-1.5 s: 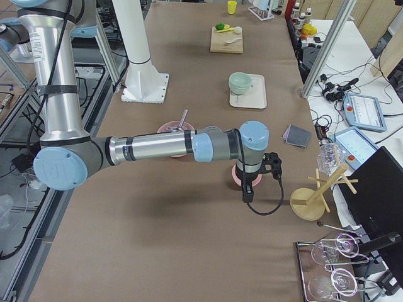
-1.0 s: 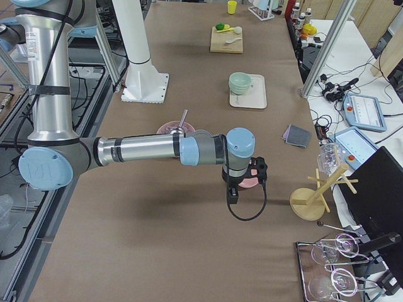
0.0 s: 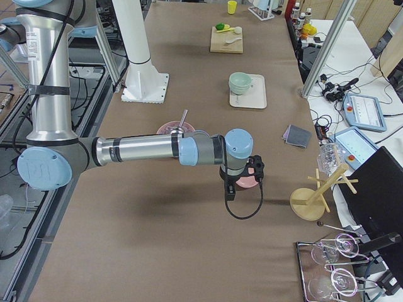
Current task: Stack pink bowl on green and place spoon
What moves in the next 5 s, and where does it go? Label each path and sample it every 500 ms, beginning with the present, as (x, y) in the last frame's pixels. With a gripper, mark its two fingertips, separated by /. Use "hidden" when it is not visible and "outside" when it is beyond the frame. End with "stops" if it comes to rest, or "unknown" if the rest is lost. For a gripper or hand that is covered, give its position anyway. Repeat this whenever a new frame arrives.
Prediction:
small pink bowl: (247, 175) (247, 175) (247, 175) (247, 175) (247, 175) (247, 165) (246, 125) (245, 85) (240, 70) (234, 67) (232, 67)
right gripper: (230, 200)/(230, 194) (237, 199)/(236, 193) (243, 198)/(243, 192) (249, 197)/(249, 190) (247, 193)/(247, 187) (244, 180)/(244, 175) (242, 137)/(242, 132) (239, 94)/(239, 90) (234, 78)/(234, 74) (228, 74)/(229, 70) (226, 74)/(227, 70)
left gripper: outside outside outside (225, 7)/(228, 5) (226, 8)/(229, 6) (227, 11)/(230, 9) (229, 20)/(233, 20) (231, 29)/(236, 30) (233, 33)/(238, 35) (235, 36)/(239, 37) (238, 38)/(241, 39)

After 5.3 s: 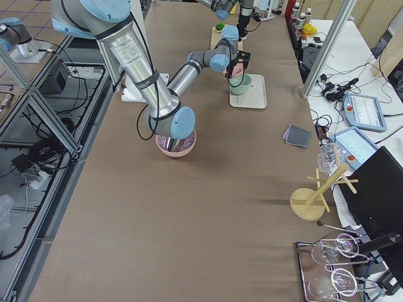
small pink bowl: (234, 69) (236, 73) (239, 77) stops
right gripper: (228, 77)/(229, 74) (232, 80)/(231, 76) (236, 83)/(234, 79) (241, 91)/(239, 86) (246, 104)/(246, 99) (252, 117)/(253, 111) (254, 122)/(255, 116) (256, 134)/(257, 128) (259, 166)/(258, 161) (260, 192)/(258, 187) (258, 199)/(254, 197)
left gripper: (241, 40)/(243, 40) (240, 44)/(242, 45) (239, 48)/(241, 49) (239, 54)/(242, 55) (241, 63)/(243, 64) (243, 71)/(245, 72) (239, 66)/(244, 68) (236, 56)/(241, 59) (231, 35)/(234, 38) (227, 16)/(229, 17) (224, 4)/(225, 4)

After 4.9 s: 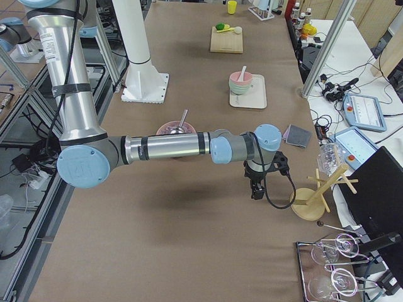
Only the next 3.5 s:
right gripper: (258, 199)/(254, 197) (257, 198)/(254, 196) (257, 197)/(253, 194) (256, 195)/(252, 192) (255, 192)/(251, 189) stops

